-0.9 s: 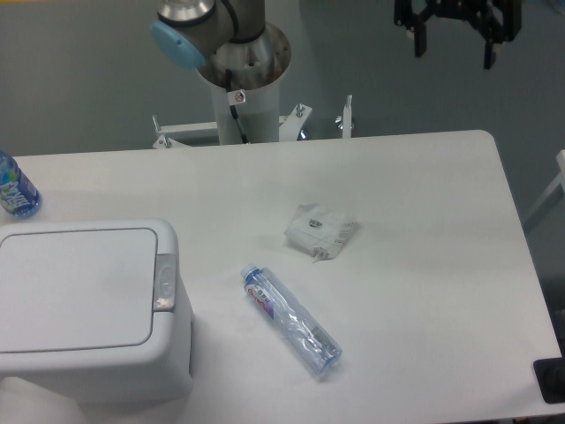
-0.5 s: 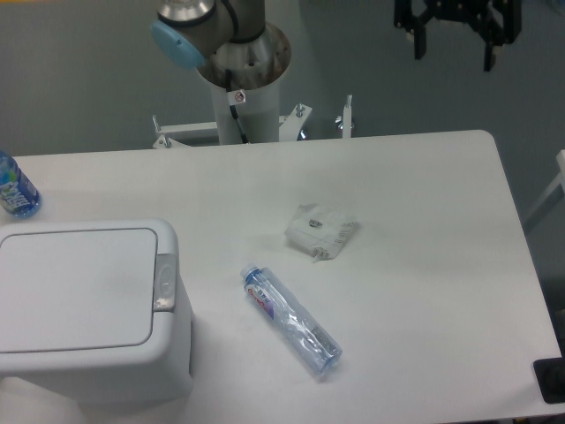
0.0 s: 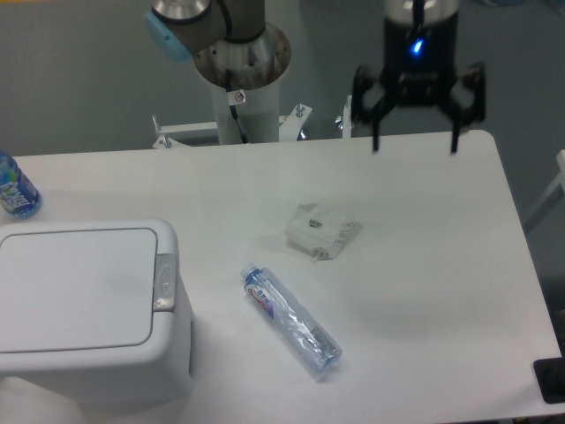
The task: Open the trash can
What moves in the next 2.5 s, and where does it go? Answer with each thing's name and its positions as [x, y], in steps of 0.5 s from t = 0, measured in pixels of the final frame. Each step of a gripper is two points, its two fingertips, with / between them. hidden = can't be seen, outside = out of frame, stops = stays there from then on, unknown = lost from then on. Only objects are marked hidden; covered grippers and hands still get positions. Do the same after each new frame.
gripper: [459, 140]/[387, 139] [337, 239]/[269, 246] [264, 268]/[196, 268] [247, 276]/[178, 275] [241, 284]/[173, 283] [240, 286]/[172, 285]

